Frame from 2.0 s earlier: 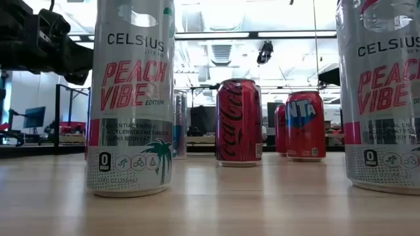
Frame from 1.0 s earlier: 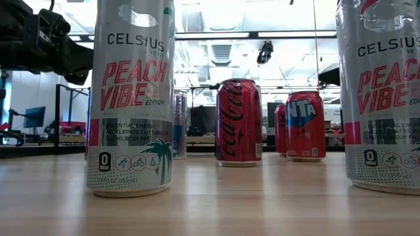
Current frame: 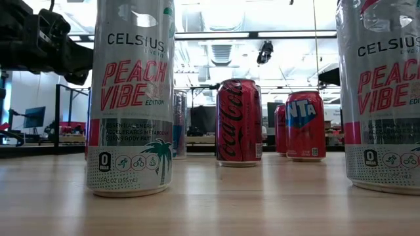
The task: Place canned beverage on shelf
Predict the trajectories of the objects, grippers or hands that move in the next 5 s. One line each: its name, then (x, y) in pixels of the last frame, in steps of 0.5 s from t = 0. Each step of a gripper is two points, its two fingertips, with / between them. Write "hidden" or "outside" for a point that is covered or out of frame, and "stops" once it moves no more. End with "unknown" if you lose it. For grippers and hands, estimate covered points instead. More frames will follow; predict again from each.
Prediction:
robot's left gripper: (111, 59)/(111, 59) (111, 59)/(111, 59) (110, 39)/(110, 39) (97, 4)/(97, 4) (103, 1)/(103, 1) (141, 25)/(141, 25) (143, 32)/(143, 32) (151, 32)/(151, 32) (152, 32)/(152, 32) (153, 27)/(153, 27) (154, 27)/(154, 27)
robot's right gripper: (319, 90)/(319, 90) (319, 90)/(319, 90) (319, 87)/(319, 87) (309, 49)/(309, 49) (296, 57)/(296, 57) (287, 56)/(287, 56) (287, 57)/(287, 57) (267, 49)/(267, 49) (251, 58)/(251, 58) (259, 55)/(259, 56) (254, 63)/(254, 68)

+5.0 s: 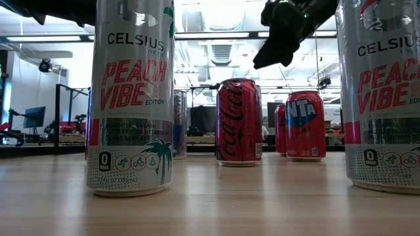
white Celsius can: (250, 121) (250, 121) (250, 121) (250, 121) (250, 121) (250, 121) (250, 120) (250, 116) (245, 96) (240, 78) (234, 61)
robot's left gripper: (154, 27)/(154, 27) (154, 27)/(154, 27) (155, 26)/(155, 26) (155, 26)/(155, 26) (155, 26)/(155, 26) (155, 26)/(155, 26) (155, 25)/(155, 25) (155, 25)/(155, 25) (154, 23)/(154, 23) (156, 11)/(156, 11) (154, 5)/(154, 5)
robot's right gripper: (254, 63)/(254, 68) (253, 59)/(252, 70) (249, 68)/(248, 78) (246, 84)/(248, 91) (245, 88)/(249, 94) (246, 93)/(250, 98) (246, 96)/(248, 100) (246, 89)/(248, 93) (242, 70)/(244, 75) (239, 52)/(240, 58) (233, 33)/(235, 41)

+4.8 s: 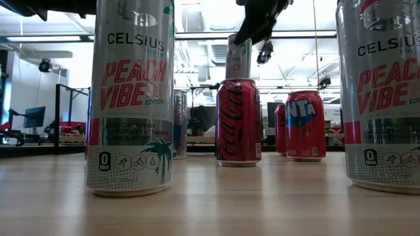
white Celsius can: (238, 70) (228, 47) (210, 33) (198, 56) (186, 80) (180, 95) (182, 101) (183, 108) (183, 113) stops
robot's left gripper: (155, 8)/(155, 8) (154, 4)/(154, 4) outside outside outside outside outside outside stops
robot's right gripper: (236, 43)/(238, 49) (229, 19)/(231, 30) (213, 7)/(216, 18) (184, 27)/(188, 34) (178, 48)/(183, 53) (182, 67)/(186, 71) (182, 70)/(186, 74) (185, 81)/(189, 85) (182, 81)/(186, 85) stops

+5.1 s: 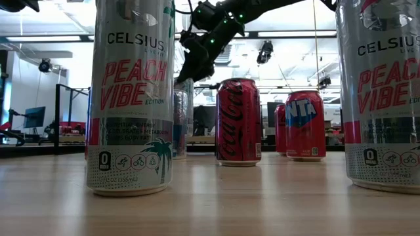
white Celsius can: (182, 116) (182, 116) (182, 116) (182, 116) (182, 116) (180, 116) (179, 116) (177, 116) (174, 116) stops
robot's left gripper: outside outside outside outside outside outside outside outside (152, 4)/(152, 4) (168, 21)/(168, 21) (188, 45)/(188, 45)
robot's right gripper: (179, 80)/(185, 85) (177, 61)/(182, 66) (187, 40)/(190, 46) (205, 70)/(207, 70) (204, 82)/(204, 82) (198, 85)/(198, 85) (192, 89)/(192, 89) (186, 87)/(186, 87) (195, 76)/(195, 76) (206, 58)/(206, 58) (211, 61)/(211, 61)

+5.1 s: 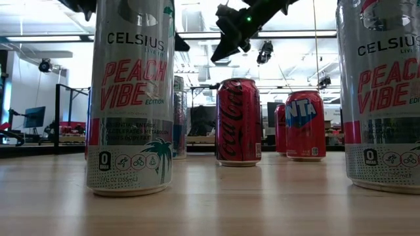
robot's left gripper: (189, 51)/(189, 51) (182, 78)/(182, 78) (179, 85)/(179, 85) (175, 88)/(175, 88) (175, 81)/(175, 81) (166, 87)/(166, 87) (170, 90)/(170, 90) (174, 95)/(174, 95) (175, 94)/(175, 94) (175, 95)/(175, 95) (175, 99)/(175, 99)
robot's right gripper: (212, 61)/(212, 61) (213, 59)/(213, 59) (213, 59)/(213, 59) (213, 59)/(213, 59) (216, 60)/(216, 60) (230, 53)/(230, 53) (240, 50)/(240, 50) stops

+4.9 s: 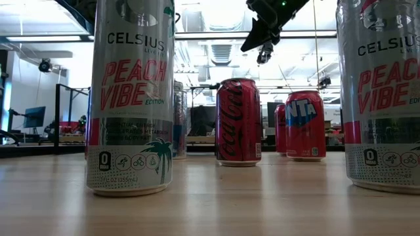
robot's left gripper: (176, 98)/(176, 98) (174, 98)/(174, 98) (171, 103)/(171, 103) (173, 100)/(173, 100) (175, 93)/(175, 93) (177, 88)/(177, 88) (167, 96)/(167, 96) (180, 101)/(180, 101) (180, 102)/(180, 102) (178, 98)/(178, 98) (169, 104)/(169, 104)

